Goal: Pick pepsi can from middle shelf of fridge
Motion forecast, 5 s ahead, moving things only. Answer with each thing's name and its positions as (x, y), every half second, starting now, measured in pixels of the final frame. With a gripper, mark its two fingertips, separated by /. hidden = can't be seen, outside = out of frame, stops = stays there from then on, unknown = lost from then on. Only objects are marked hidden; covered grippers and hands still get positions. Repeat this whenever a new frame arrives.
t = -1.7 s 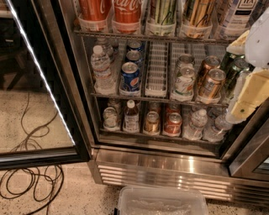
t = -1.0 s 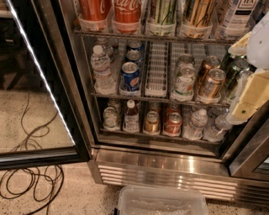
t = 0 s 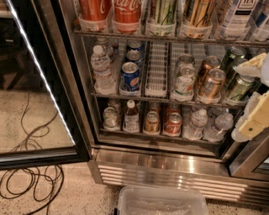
robot gripper: (236, 138)/(235, 69) (231, 144)/(232, 77) (221, 148)/(225, 82) (210, 152)/(214, 85) (205, 155)/(208, 87) (205, 156)/(206, 88) (205, 157)/(205, 89) (203, 168)/(206, 109) (191, 169)/(203, 124) (185, 160)/(201, 125) (173, 154)/(200, 126)

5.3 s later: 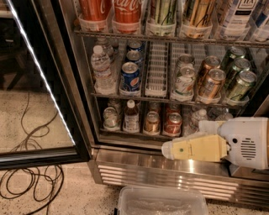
robot gripper: (164, 150)/(200, 126) (162, 150)/(200, 129) (154, 150)/(197, 135) (141, 153)/(196, 147) (140, 141)/(198, 147) (141, 141)/(193, 147) (146, 138)/(189, 144) (152, 141)/(187, 149) (153, 142)/(184, 151) (154, 136)/(176, 153) (157, 130)/(173, 156)

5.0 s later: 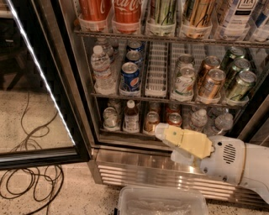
robot gripper: (157, 130)/(173, 156) (157, 134)/(173, 155) (158, 136)/(173, 156) (160, 138)/(174, 157) (160, 137)/(175, 156) (152, 134)/(173, 152) (131, 131)/(166, 145) (131, 129)/(167, 142) (128, 122)/(165, 132) (126, 118)/(164, 125) (127, 118)/(164, 126)

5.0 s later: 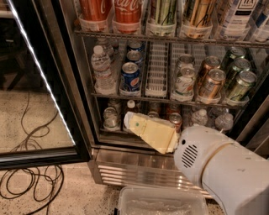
robot gripper: (127, 118)/(164, 126) (128, 111)/(162, 117) (127, 114)/(157, 117) (124, 116)/(150, 116) (118, 112)/(144, 111) (114, 109)/(139, 107) (114, 109)/(140, 106) (112, 108)/(136, 105) (111, 107)/(134, 103) (110, 107)/(133, 102) (109, 107)/(131, 101)

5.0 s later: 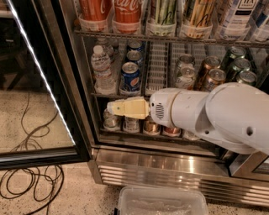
robot gripper: (109, 107)/(131, 101) (104, 105)/(125, 98) (99, 104)/(121, 96) (95, 101)/(117, 92) (87, 97)/(109, 87) (87, 98)/(108, 88) (90, 99)/(109, 89) (92, 98)/(112, 88) (91, 97)/(110, 87) (91, 96)/(109, 85) (94, 92)/(111, 82)

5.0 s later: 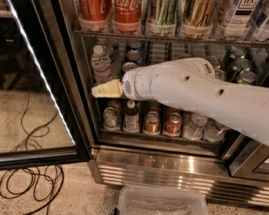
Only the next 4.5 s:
robot gripper: (94, 92)/(111, 82) (95, 90)/(112, 80) (96, 88)/(114, 79) (97, 87)/(115, 78) (97, 86)/(115, 78) (97, 86)/(116, 78) (100, 84)/(120, 77) stops

